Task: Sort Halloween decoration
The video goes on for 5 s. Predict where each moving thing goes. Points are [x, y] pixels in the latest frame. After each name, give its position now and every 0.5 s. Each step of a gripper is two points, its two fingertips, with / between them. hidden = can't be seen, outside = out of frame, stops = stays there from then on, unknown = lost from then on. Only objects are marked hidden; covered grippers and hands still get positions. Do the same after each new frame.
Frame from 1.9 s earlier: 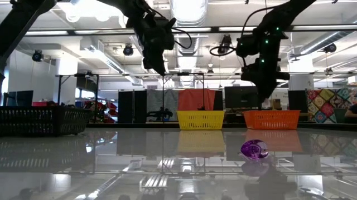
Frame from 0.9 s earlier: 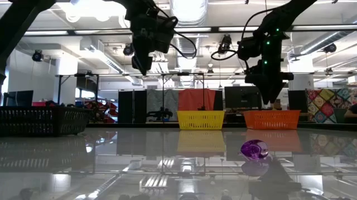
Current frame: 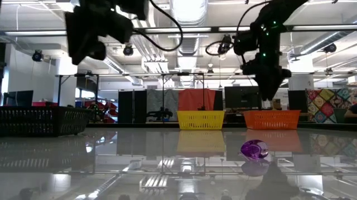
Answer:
robot's left gripper: [76, 63]/[73, 58] [24, 61]/[20, 54] outside outside outside outside outside outside [31, 72]/[31, 72] [38, 96]/[38, 96] [45, 99]/[48, 98]
robot's right gripper: [267, 102]/[271, 101] [257, 78]/[262, 79] [258, 62]/[262, 65] [261, 57]/[266, 61] [263, 56]/[267, 59] [263, 56]/[267, 59] [262, 56]/[266, 60] [262, 51]/[266, 55] [258, 49]/[262, 54] [258, 48]/[262, 54] [258, 42]/[261, 48]

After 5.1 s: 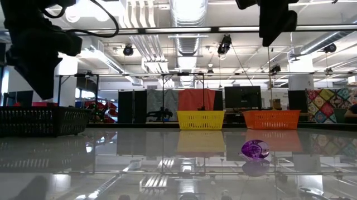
purple gem ring: [255, 150] [255, 150] [255, 150] [255, 150] [255, 150] [255, 150] [252, 149] [247, 145] [182, 90] [149, 66] [128, 54]
robot's left gripper: [46, 99]/[49, 98] [55, 97]/[58, 96] [64, 94]/[67, 92] [66, 93]/[70, 90] [66, 93]/[70, 90] [65, 93]/[69, 90] [66, 93]/[69, 89] [65, 93]/[70, 89] [67, 92]/[72, 88] [75, 84]/[80, 81] [85, 77]/[90, 75]
robot's right gripper: [263, 39]/[265, 46] [266, 33]/[262, 46] [287, 95]/[273, 105] [264, 93]/[250, 105] [261, 111]/[248, 122] [269, 135]/[256, 142] [259, 148]/[252, 152] [258, 152]/[258, 152] [199, 100]/[199, 100] [128, 61]/[128, 62] [123, 56]/[123, 56]

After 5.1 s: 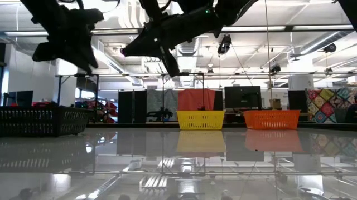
purple gem ring: [124, 51] [128, 51] [125, 32] [116, 18] [108, 24] [96, 51] [111, 130] [174, 132] stops
robot's left gripper: [90, 73]/[95, 70] [92, 60]/[96, 56] [93, 60]/[98, 56] [93, 59]/[97, 56] [99, 47]/[102, 43] [99, 39]/[100, 35] [93, 40]/[95, 34] stops
robot's right gripper: [124, 54]/[124, 54] [128, 51]/[128, 51] [125, 31]/[125, 31] [114, 15]/[114, 15] [110, 31]/[110, 31] [100, 35]/[100, 35] [98, 42]/[98, 42] [128, 85]/[128, 85] [172, 110]/[172, 110] [176, 115]/[176, 115] [177, 123]/[177, 123]

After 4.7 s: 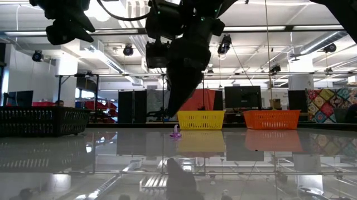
purple gem ring: [176, 132] [176, 132] [176, 132] [176, 132] [176, 132] [176, 132] [176, 132] [176, 132] [176, 132] [176, 132] [153, 132]
robot's left gripper: [92, 41]/[94, 33] [92, 41]/[94, 33] [97, 51]/[100, 44] [122, 70]/[124, 65] [144, 88]/[146, 83] [159, 107]/[161, 104] [170, 121]/[172, 118] [170, 121]/[172, 118] [174, 130]/[177, 128] [175, 137]/[177, 135] [160, 134]/[160, 134]
robot's right gripper: [170, 116]/[170, 116] [177, 123]/[177, 123] [201, 116]/[200, 116] [220, 65]/[220, 68] [222, 27]/[224, 30] [222, 32]/[224, 34] [223, 35]/[225, 37] [225, 39]/[227, 41] stops

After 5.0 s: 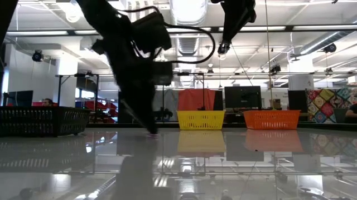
purple gem ring: [153, 132] [109, 76] [66, 91] hidden hidden hidden hidden hidden hidden hidden hidden
robot's left gripper: [160, 134]/[160, 134] [112, 81]/[112, 81] [70, 90]/[70, 90] [53, 109]/[53, 108] [63, 93]/[63, 89] [92, 45]/[93, 41] [88, 9]/[88, 3] outside [87, 8]/[86, 1] [88, 4]/outside [88, 4]/outside
robot's right gripper: [226, 41]/[228, 42] [225, 40]/[227, 42] [224, 42]/[226, 44] [224, 45]/[226, 46] [226, 45]/[228, 46] [241, 18]/[242, 20] outside outside [283, 30]/[282, 33] [278, 57]/[277, 59] [277, 63]/[275, 65]

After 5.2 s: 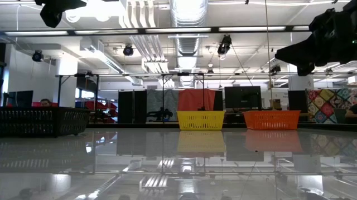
robot's left gripper: [88, 4]/outside [88, 3]/outside [94, 6]/outside [101, 29]/[101, 23] [104, 40]/[103, 34] [95, 38]/[92, 32] [88, 43]/[83, 37] [86, 49]/[81, 45] [87, 49]/[81, 45] [87, 52]/[81, 48] [87, 49]/[81, 45]
robot's right gripper: [277, 65]/[275, 67] [276, 75]/[275, 77] [276, 75]/[274, 77] [276, 75]/[274, 77] [276, 75]/[274, 77] [276, 75]/[274, 77] [276, 75]/[274, 77] [275, 75]/[274, 77] [275, 75]/[274, 77] [275, 74]/[274, 76] [275, 60]/[274, 62]

